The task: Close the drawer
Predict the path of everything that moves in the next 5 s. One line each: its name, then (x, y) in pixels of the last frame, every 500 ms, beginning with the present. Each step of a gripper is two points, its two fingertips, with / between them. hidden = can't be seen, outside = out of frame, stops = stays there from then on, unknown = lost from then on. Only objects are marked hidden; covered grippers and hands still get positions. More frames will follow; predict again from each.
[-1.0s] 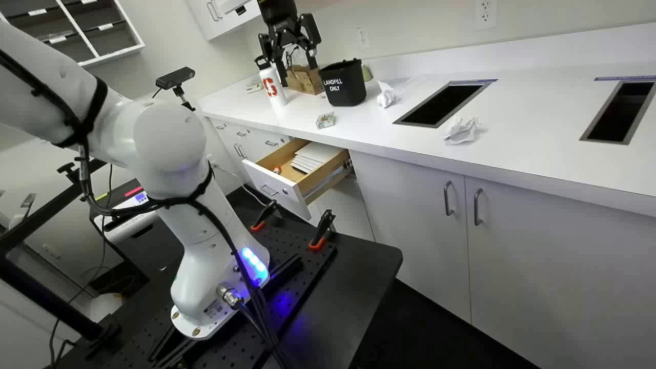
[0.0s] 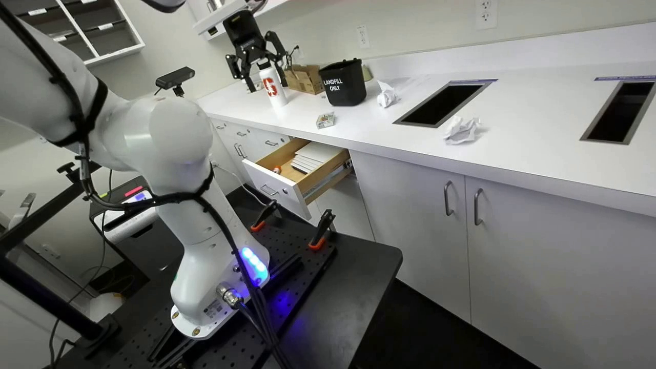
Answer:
gripper: (283, 78)/(256, 91) (254, 110)/(229, 124) (253, 115)/(228, 129) (242, 123)/(219, 139) (231, 146)/(213, 164) (234, 146)/(219, 163) (252, 149)/(249, 164) (249, 160)/(251, 173) (247, 167)/(250, 177) (249, 181)/(251, 183) (266, 184)/(267, 184)

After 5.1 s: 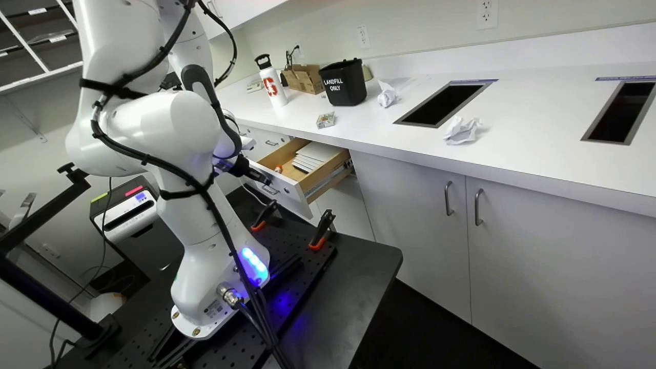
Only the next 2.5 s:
white-fronted wooden drawer: (301, 171) (310, 165) (324, 155) (336, 146) stops
gripper: (268, 184)/(268, 184) (277, 176)/(277, 176) (295, 164)/(295, 164) (313, 154)/(313, 154) (294, 159)/(295, 159) (283, 150)/(283, 150)

